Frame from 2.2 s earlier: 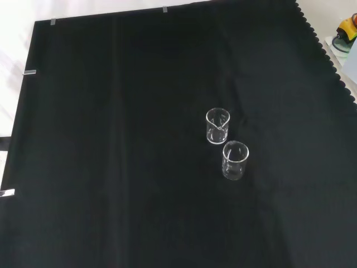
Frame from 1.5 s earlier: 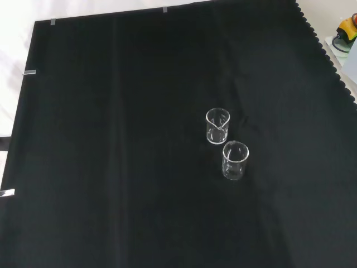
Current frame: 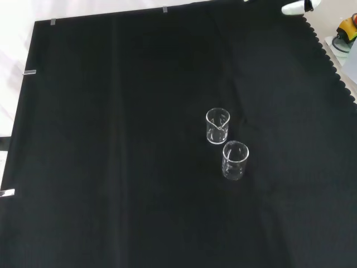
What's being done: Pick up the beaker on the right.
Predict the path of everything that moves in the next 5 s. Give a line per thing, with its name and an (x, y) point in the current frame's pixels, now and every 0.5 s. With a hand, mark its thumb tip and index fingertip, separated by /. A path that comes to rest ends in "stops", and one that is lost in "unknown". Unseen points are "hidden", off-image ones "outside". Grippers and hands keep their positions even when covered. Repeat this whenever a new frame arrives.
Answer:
white five-fingered robot hand: (283, 11)/(245, 1) (272, 28)/(232, 18) (261, 46)/(219, 35) (252, 58)/(211, 48) (242, 69)/(201, 61) (232, 81)/(191, 75) (227, 89)/(186, 85) (230, 95)/(187, 92) (233, 101)/(188, 100) (234, 105)/(189, 106) (234, 107)/(192, 110)

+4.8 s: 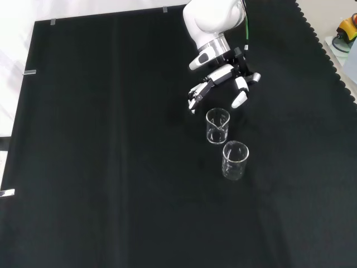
white five-fingered robot hand: (233, 107)/(190, 109) (235, 108)/(194, 112) (240, 111)/(195, 112) (238, 111)/(197, 113) (236, 112)/(197, 114) (234, 114)/(195, 116) (235, 117)/(195, 119) (235, 119)/(195, 120) (235, 120)/(195, 123) (235, 121)/(197, 127) (235, 122)/(198, 129)

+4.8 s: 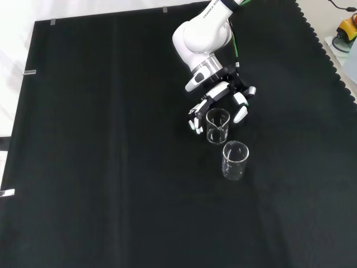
clear glass beaker: (218, 126) (218, 126) (218, 126) (218, 126) (218, 127) (218, 125) (218, 122) (216, 117) (220, 116) (224, 115) (225, 114)
white five-fingered robot hand: (235, 122)/(197, 129) (234, 123)/(198, 130) (234, 126)/(198, 132) (233, 128)/(197, 134) (233, 130)/(199, 136) (233, 130)/(205, 134) (231, 129)/(208, 131) (229, 127)/(207, 126) (234, 126)/(212, 126) (238, 125)/(216, 127) (239, 125)/(217, 127)

